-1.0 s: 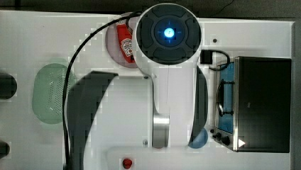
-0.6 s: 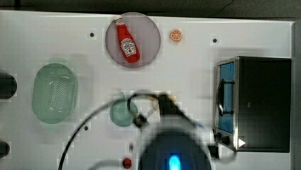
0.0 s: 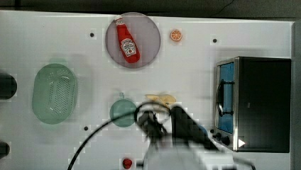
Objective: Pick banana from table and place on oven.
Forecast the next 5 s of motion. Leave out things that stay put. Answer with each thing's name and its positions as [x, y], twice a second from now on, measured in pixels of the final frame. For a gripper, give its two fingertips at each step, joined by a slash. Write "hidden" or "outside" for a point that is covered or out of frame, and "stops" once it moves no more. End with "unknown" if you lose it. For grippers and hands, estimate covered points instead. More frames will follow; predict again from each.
yellow peeled banana: [160, 101] hidden hidden hidden hidden hidden hidden [200, 92] hidden hidden hidden
gripper: [176, 147]/[153, 119] [171, 123]/[156, 104] [164, 110]/[150, 95] [164, 109]/[151, 95] [162, 105]/[156, 98] [160, 98]/[155, 91] [166, 96]/[159, 87] [197, 102]/[190, 91] [239, 114]/[232, 105] [267, 103]/[258, 95] [277, 103]/[263, 92]

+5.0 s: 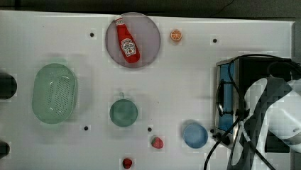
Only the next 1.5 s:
gripper: [276, 104]/[262, 92] [276, 110]/[254, 94] [279, 121]/[251, 103] [224, 129]/[192, 101]

